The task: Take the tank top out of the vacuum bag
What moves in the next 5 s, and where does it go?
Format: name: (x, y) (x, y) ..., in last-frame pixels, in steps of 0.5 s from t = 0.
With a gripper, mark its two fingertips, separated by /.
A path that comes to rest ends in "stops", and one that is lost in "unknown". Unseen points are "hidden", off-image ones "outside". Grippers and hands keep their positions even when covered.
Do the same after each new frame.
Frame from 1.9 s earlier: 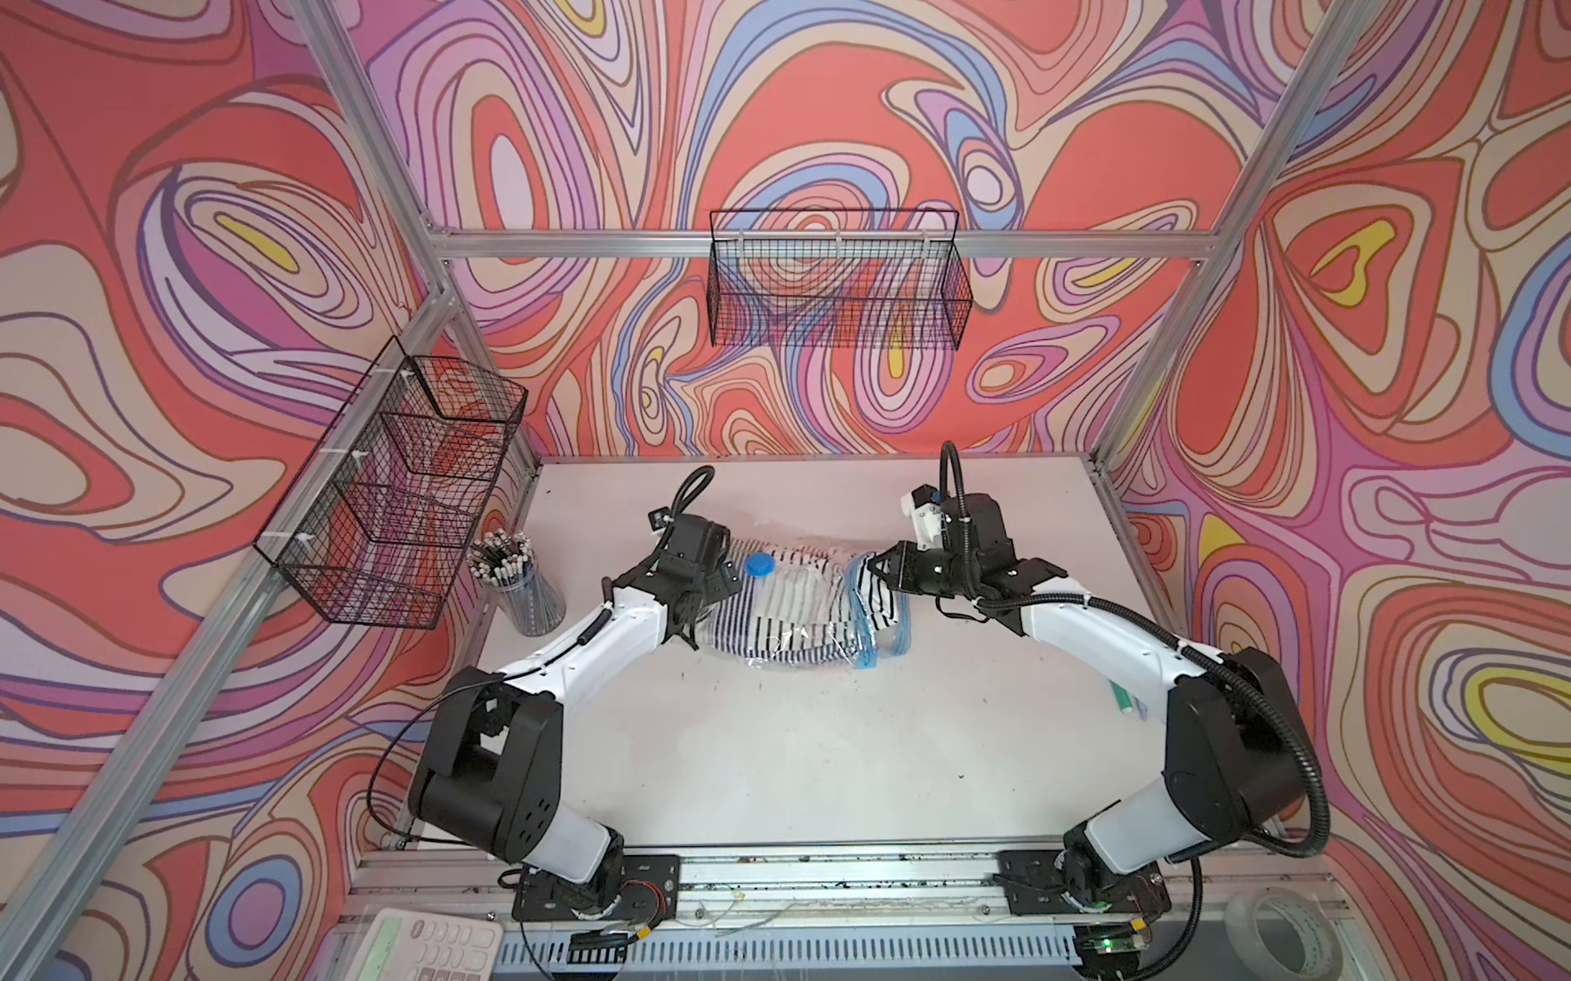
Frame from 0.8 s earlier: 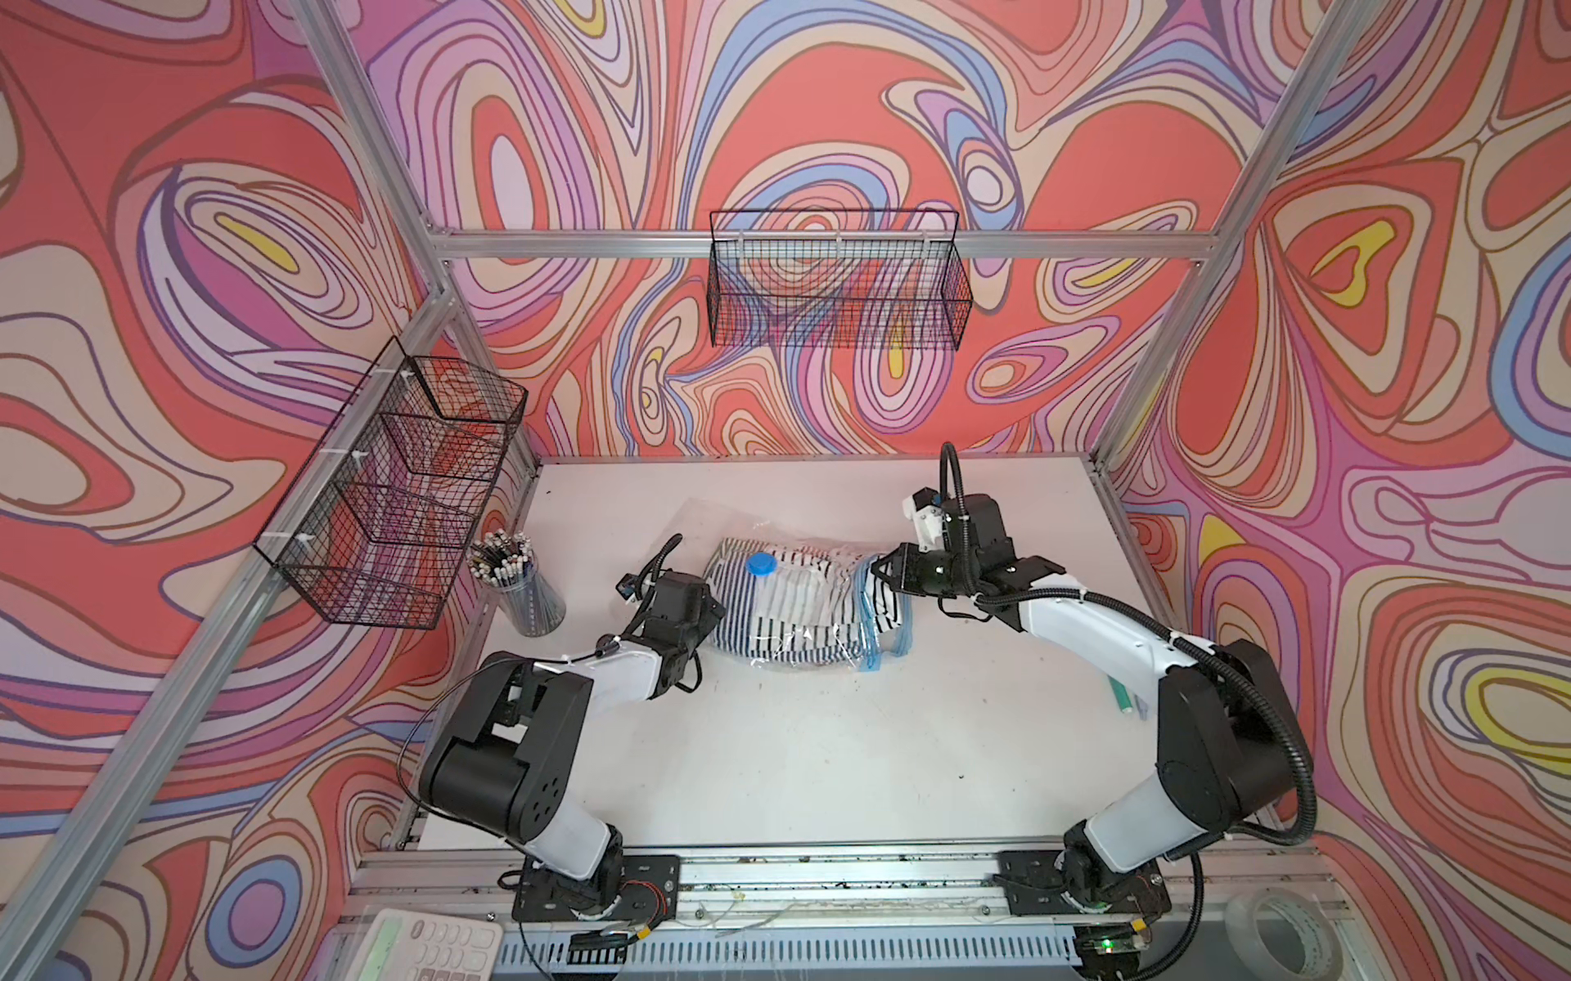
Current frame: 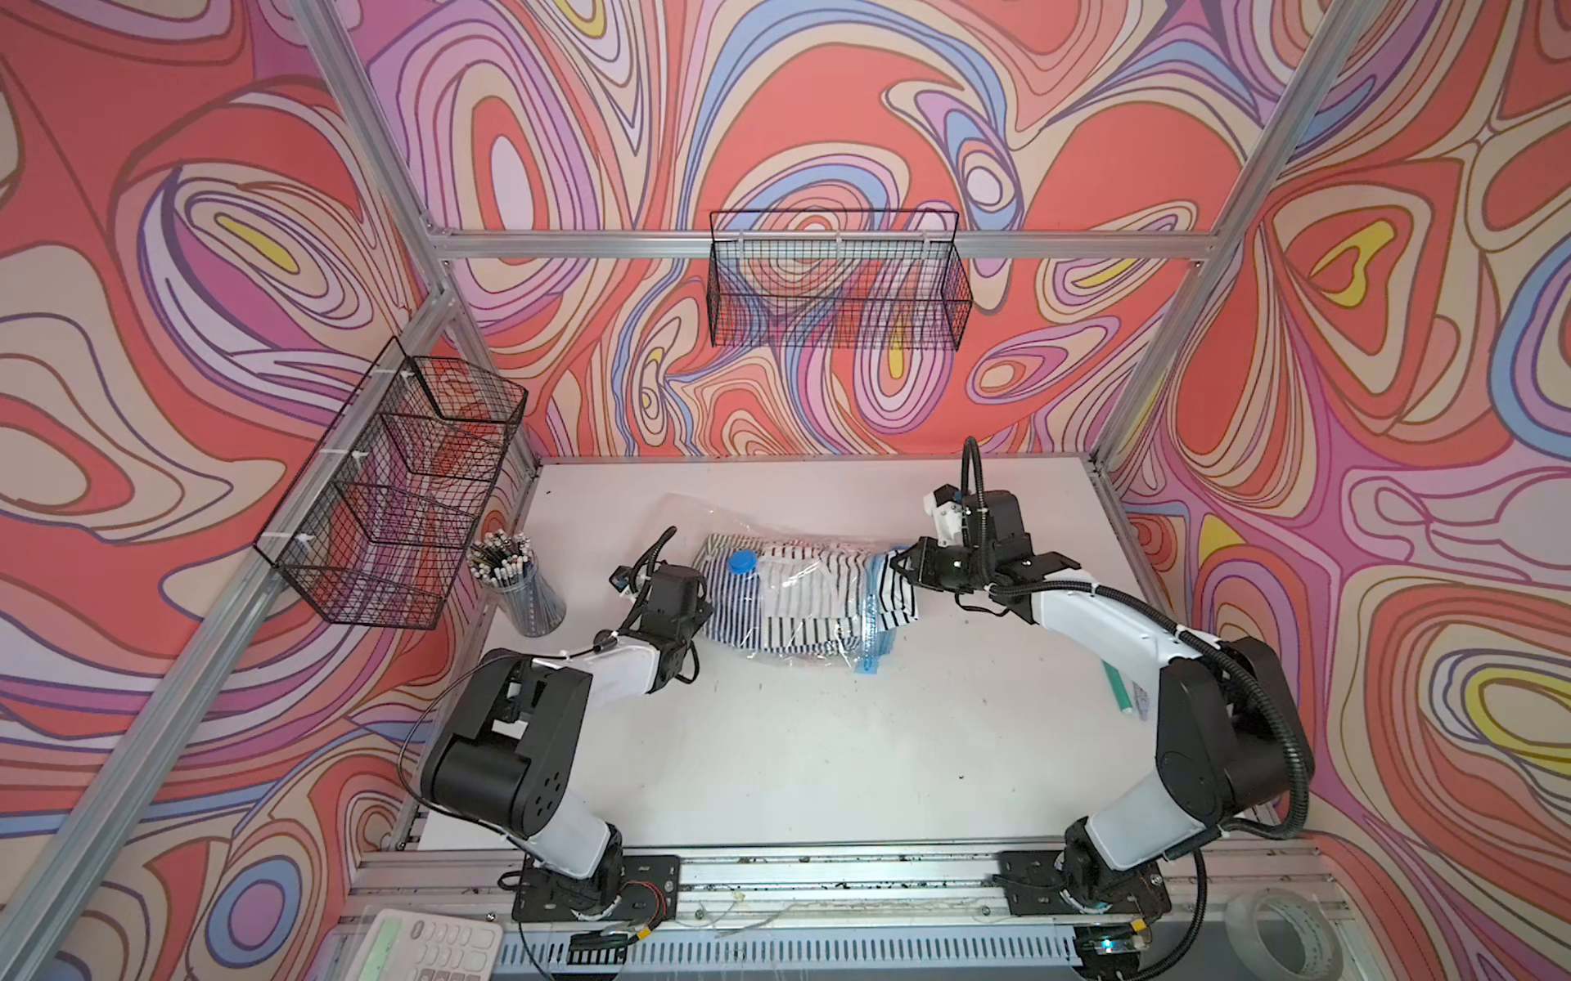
clear vacuum bag with blue zipper: (776, 594) (744, 598) stops
white tank top with black stripes: (832, 601) (864, 598) (930, 606) (939, 614) (948, 621) stops
robot's left gripper: (684, 606)/(685, 605) (653, 615)/(654, 614) (647, 612)/(648, 610) (648, 603)/(649, 602) (640, 588)/(675, 568) (693, 585)/(746, 569) (751, 591)/(807, 590) (815, 607)/(869, 619) (817, 608)/(865, 620) (832, 607)/(847, 610) (834, 608)/(842, 609)
robot's right gripper: (892, 562)/(892, 562) (926, 556)/(926, 556) (983, 576)/(983, 576) (1011, 611)/(1011, 611) (1000, 602)/(1034, 619) (992, 568)/(1025, 586) (970, 580)/(997, 599) (961, 592)/(983, 610) (959, 601)/(981, 619) stops

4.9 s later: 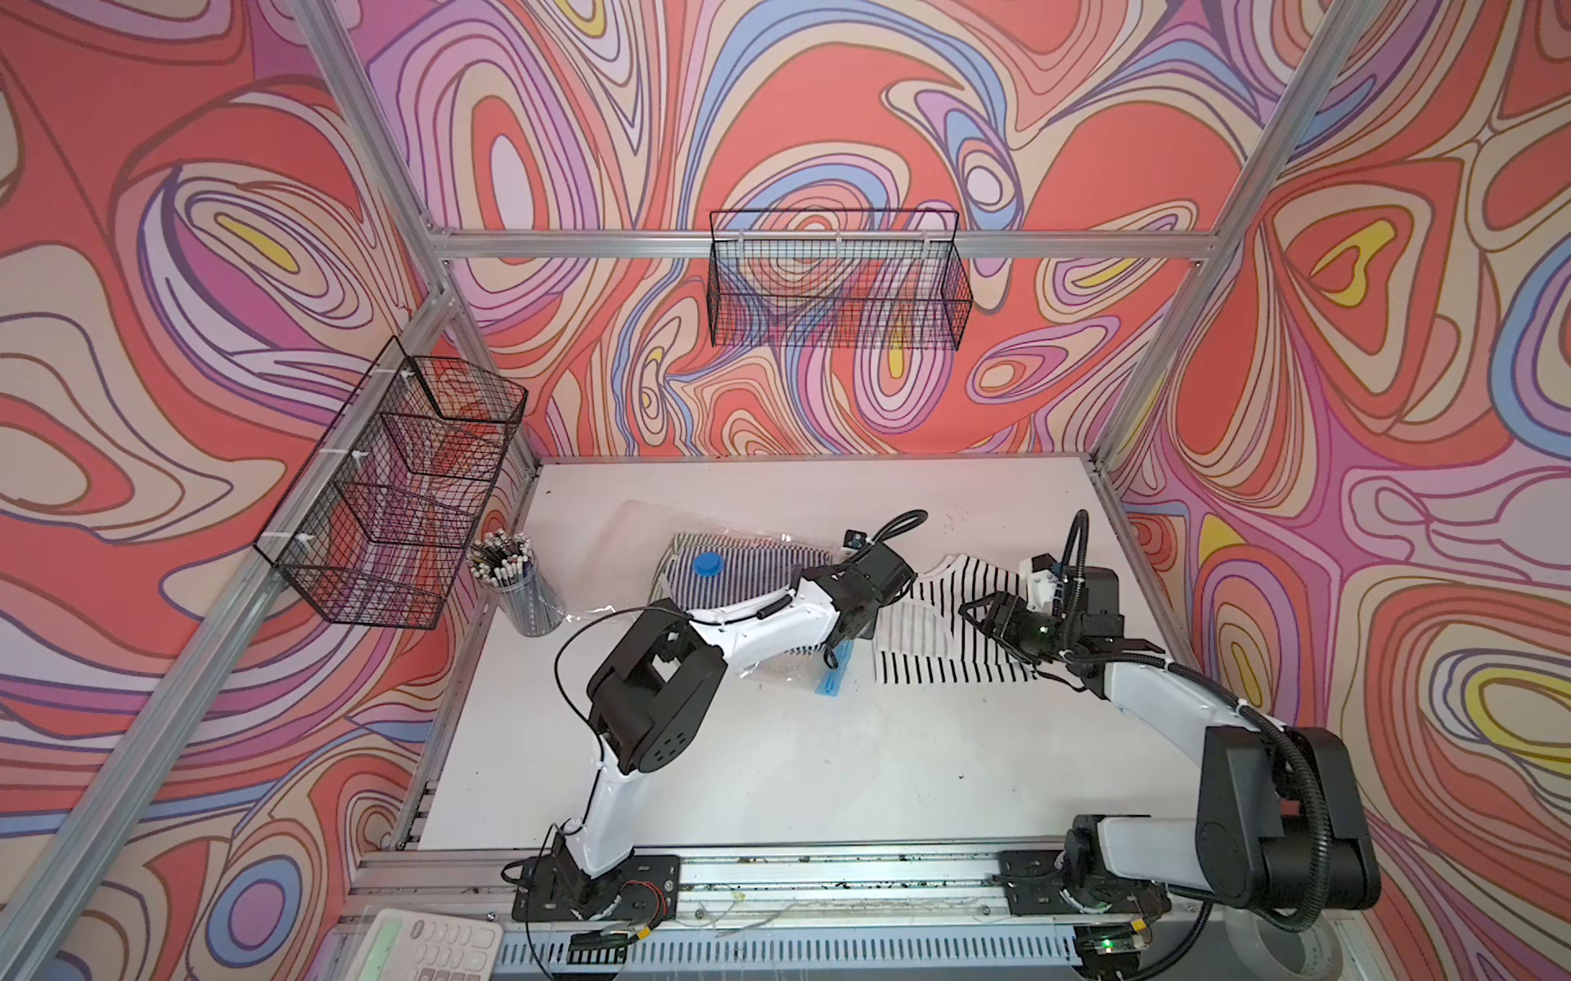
robot's left gripper: (831, 606)/(845, 609) (829, 601)/(830, 601) (811, 579)/(812, 579) (800, 575)/(801, 575) stops
robot's right gripper: (961, 609)/(983, 626) (952, 611)/(974, 627) (885, 601)/(906, 612) (832, 604)/(849, 611) (816, 613)/(833, 619) (815, 625)/(833, 631) (805, 606)/(814, 610) stops

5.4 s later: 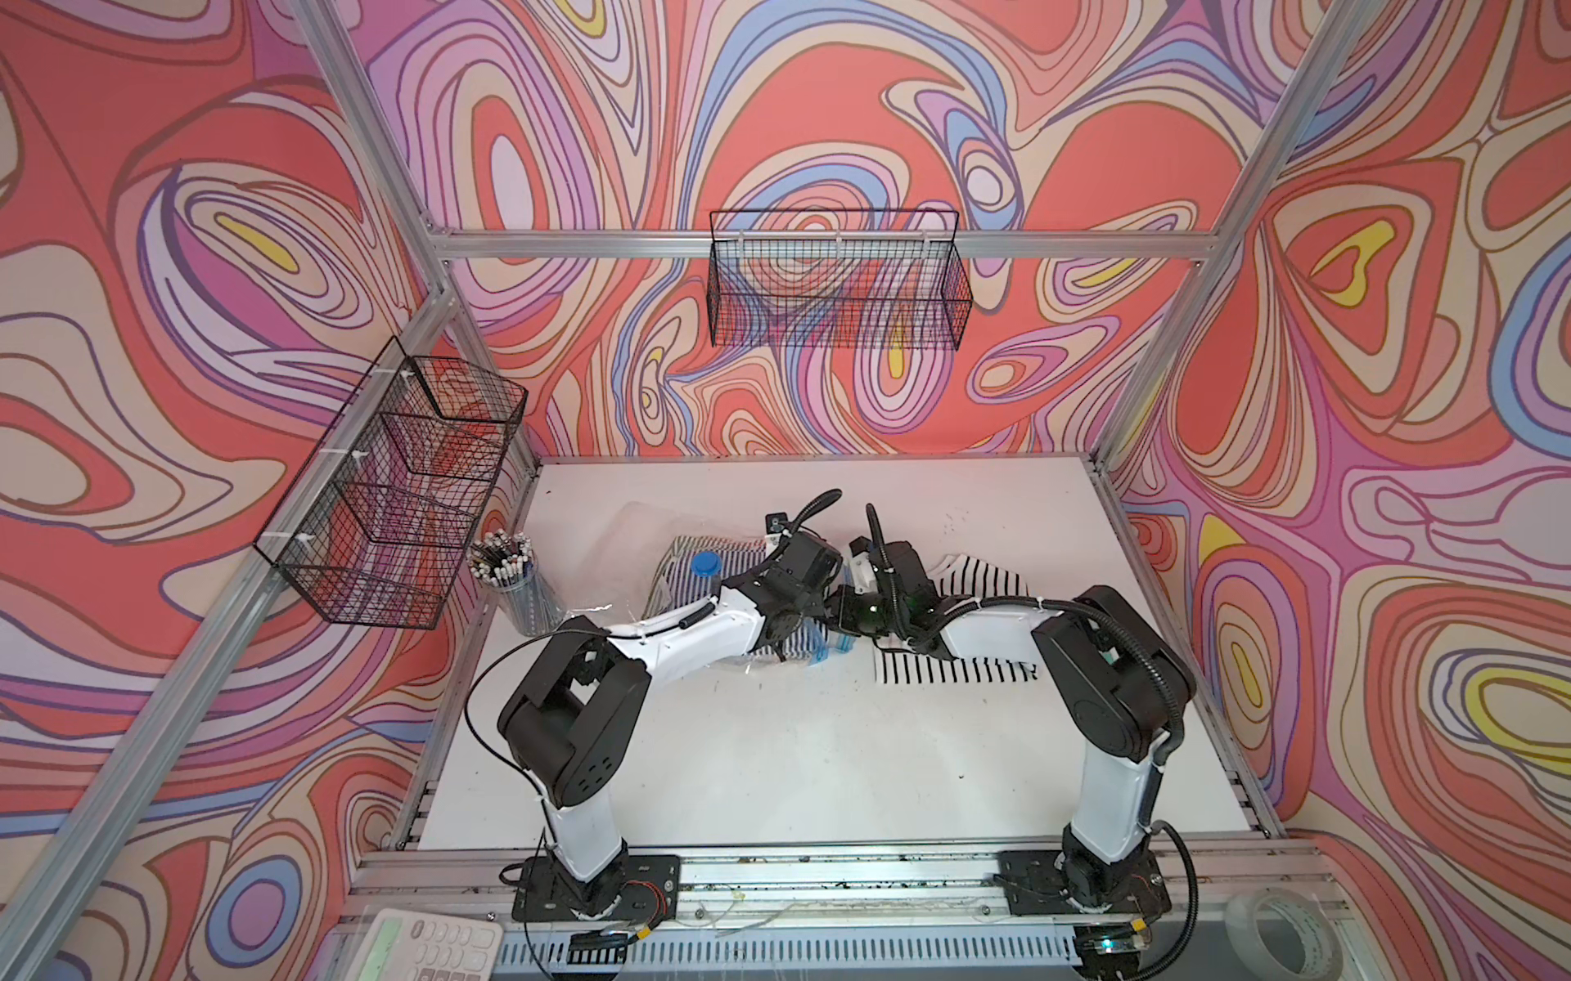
navy striped tank top: (749, 598) (752, 600) (757, 602) (763, 603) (769, 602) (777, 599) (792, 597) (814, 590) (843, 581) (867, 580) (883, 582)
robot's right gripper: (812, 612)/(812, 612) (816, 606)/(816, 606) (823, 597)/(823, 597) (826, 596)/(826, 596) (825, 581)/(825, 581) (828, 581)/(828, 581) (841, 576)/(841, 576) (878, 559)/(878, 559) (908, 554)/(908, 554) (937, 559)/(937, 559) (954, 570)/(954, 570)

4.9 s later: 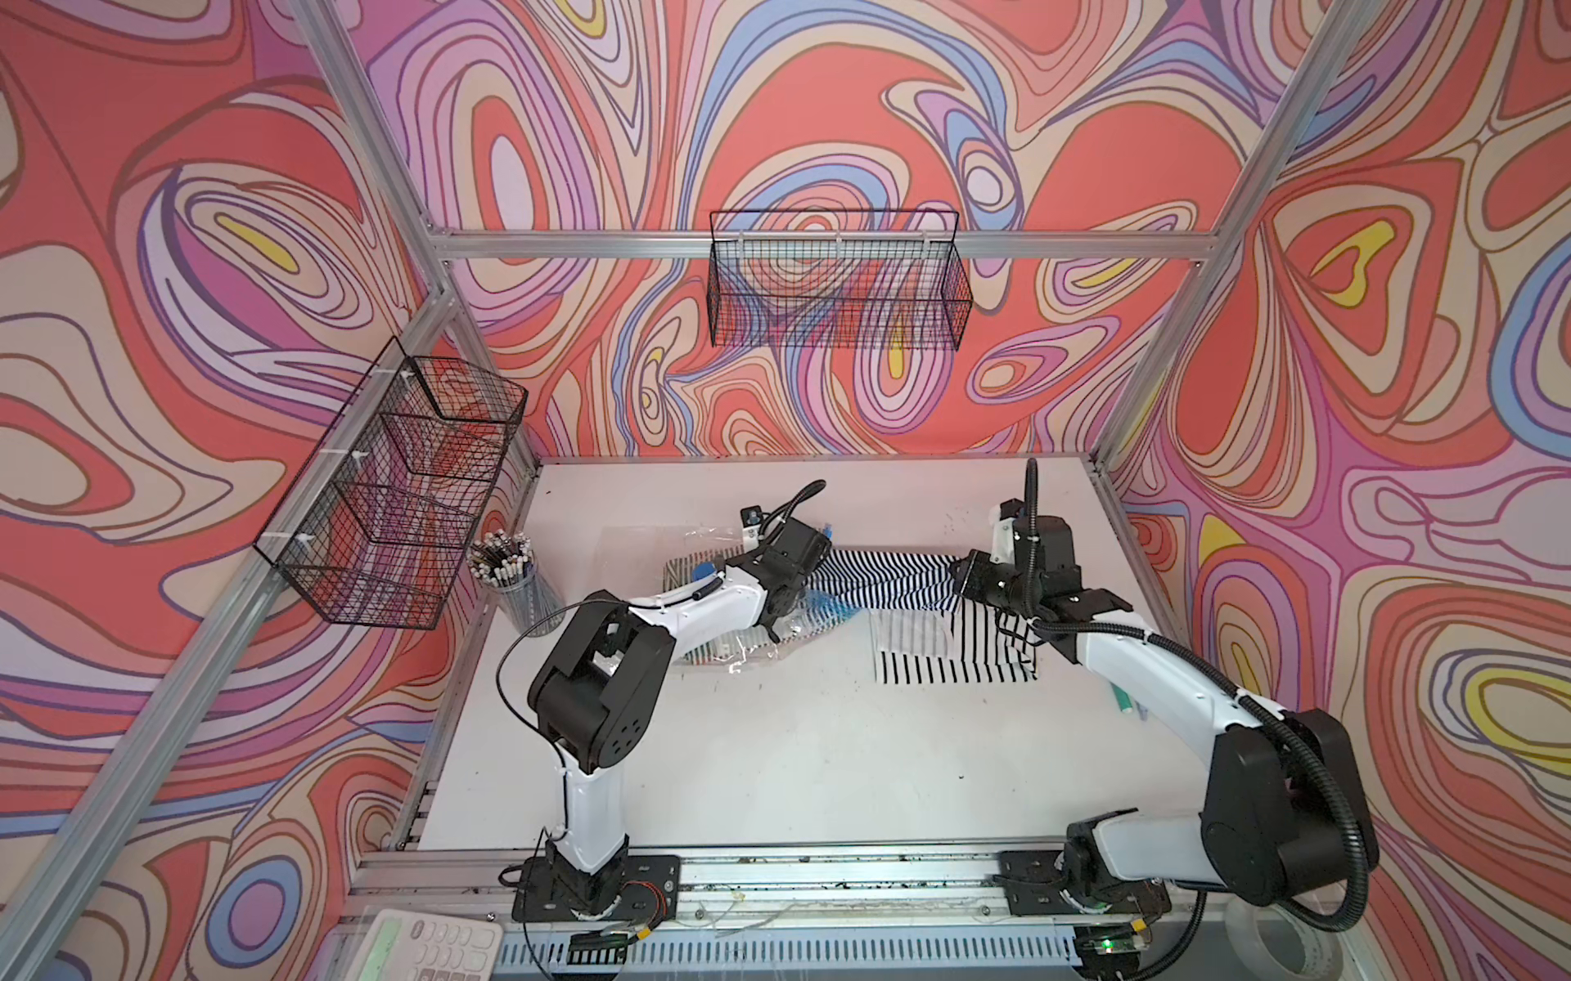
navy striped tank top: (881, 581) (892, 584) (900, 584) (914, 584) (939, 594) (953, 602) stops
robot's right gripper: (952, 567)/(952, 567) (967, 577)/(967, 577) (979, 575)/(979, 575) (986, 541)/(986, 541) (1032, 567)/(1032, 567) (1035, 588)/(1035, 588) (1009, 612)/(1039, 629) (1014, 635)/(1024, 640) (1019, 627)/(1019, 627) (1012, 625)/(1012, 625) (1011, 650)/(1011, 650)

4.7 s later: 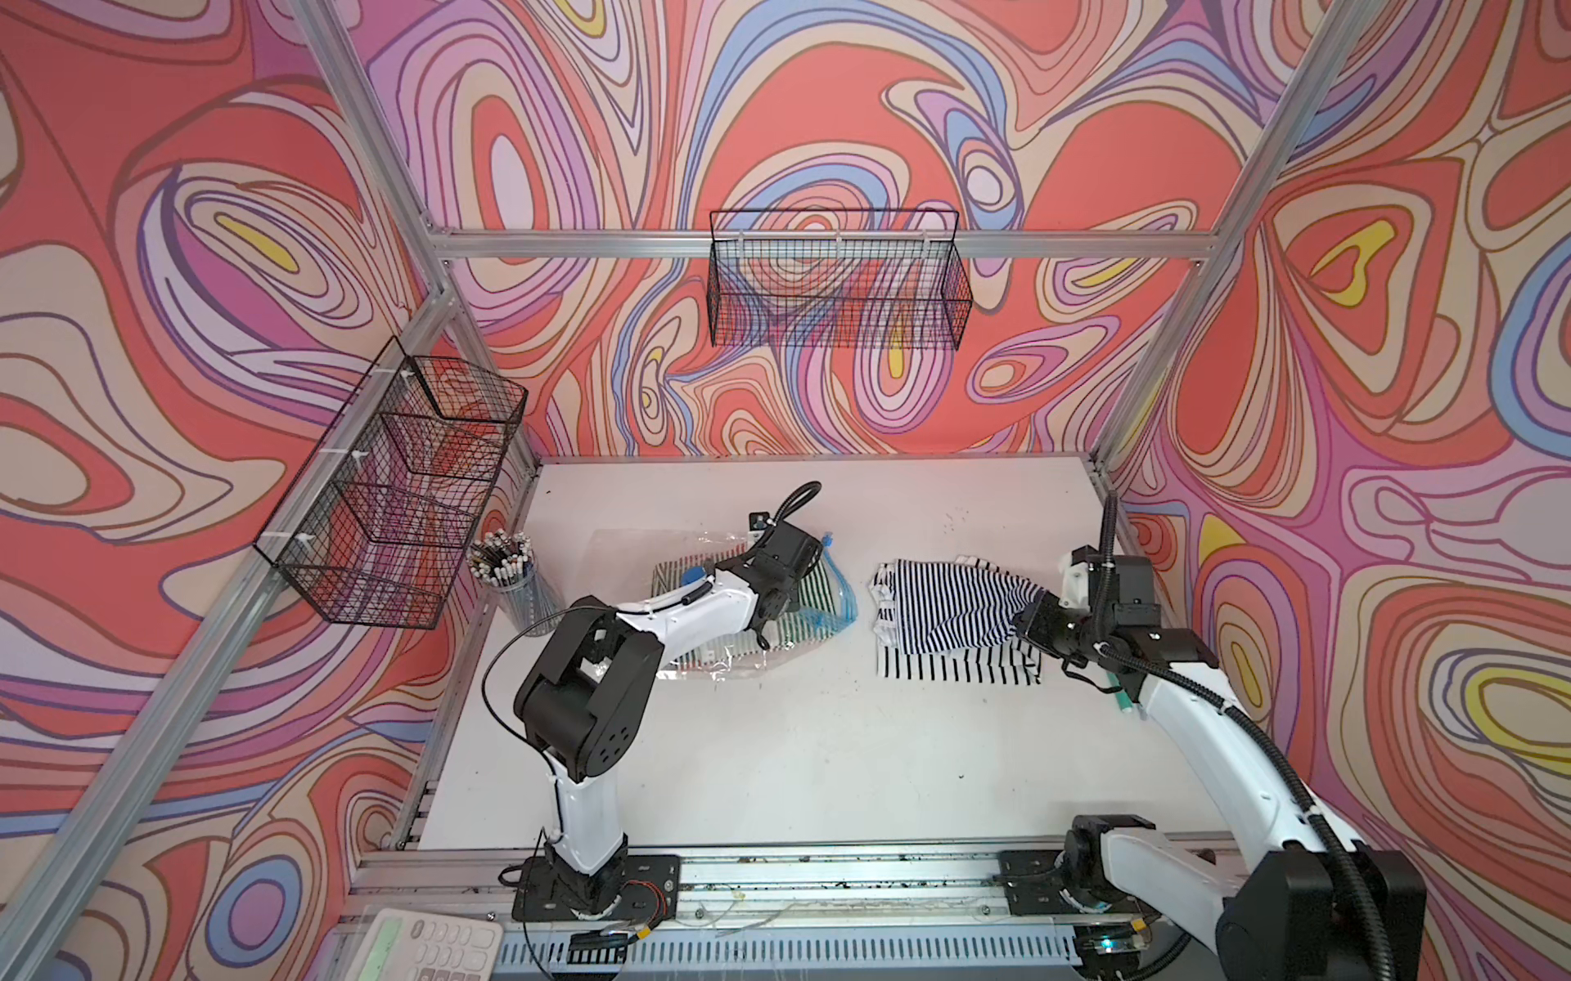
robot's left gripper: (762, 587)/(763, 587) (764, 585)/(764, 585) (765, 584)/(765, 584) (765, 581)/(767, 581) (775, 574)/(824, 577) (858, 606)/(899, 610) (890, 630)/(925, 630) (911, 637)/(943, 639) (906, 641)/(936, 646) (915, 638)/(918, 639) (898, 632)/(899, 632)
robot's right gripper: (1016, 620)/(1016, 620) (1008, 671)/(1008, 671) (998, 605)/(1032, 631) (1019, 596)/(1047, 619) (1024, 610)/(1039, 623) (1030, 616)/(1030, 616) stops

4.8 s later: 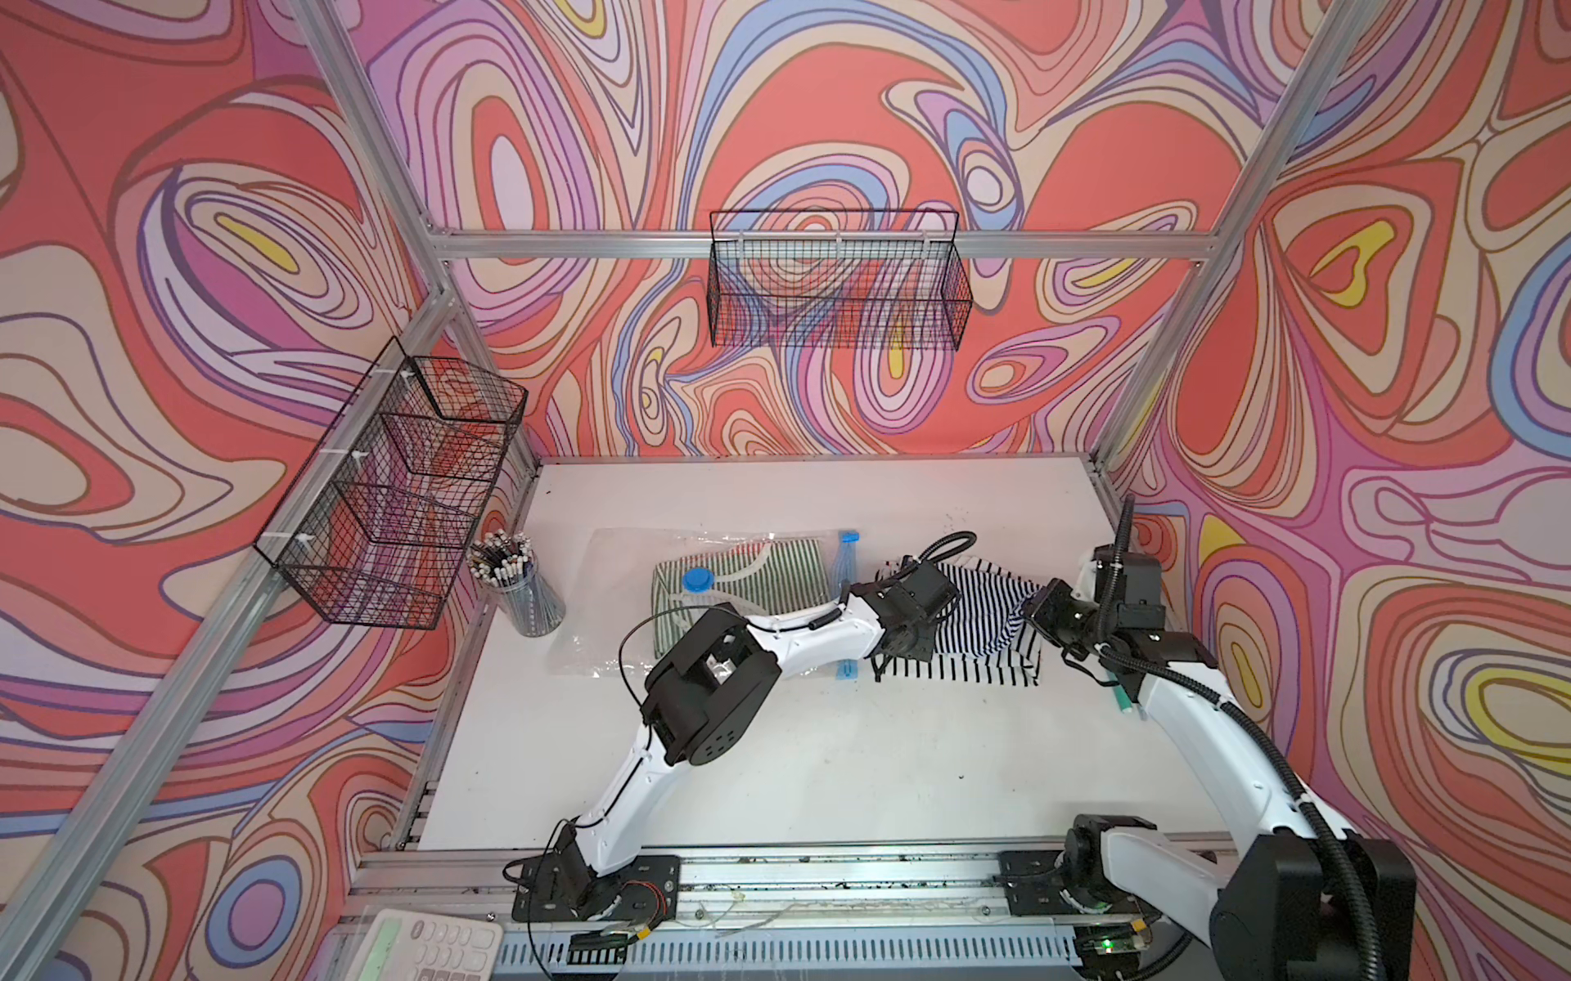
white tank top with black stripes: (955, 623) (952, 625) (950, 628) (951, 626) (952, 624) (956, 621) (965, 614) (977, 604) stops
navy striped tank top: (957, 611) (963, 628) (970, 645) (968, 644) (966, 643) (968, 639) (975, 628) (983, 616) stops
robot's left gripper: (908, 638)/(910, 638) (894, 650)/(896, 650) (869, 680)/(911, 695) (868, 647)/(912, 660) (869, 644)/(913, 657) (865, 640)/(908, 652) (865, 644)/(906, 655) (856, 623)/(902, 636) (832, 598)/(879, 611) (821, 592)/(866, 607) (821, 594)/(839, 599)
robot's right gripper: (1025, 604)/(1025, 604) (1027, 627)/(1027, 627) (1038, 609)/(1075, 636) (1020, 609)/(1048, 628) (1009, 615)/(1019, 622) (1012, 602)/(1012, 602) (1009, 579)/(1009, 579) (1028, 574)/(1028, 574) (1029, 558)/(1066, 582) (1006, 559)/(1044, 584) (995, 582)/(1025, 607)

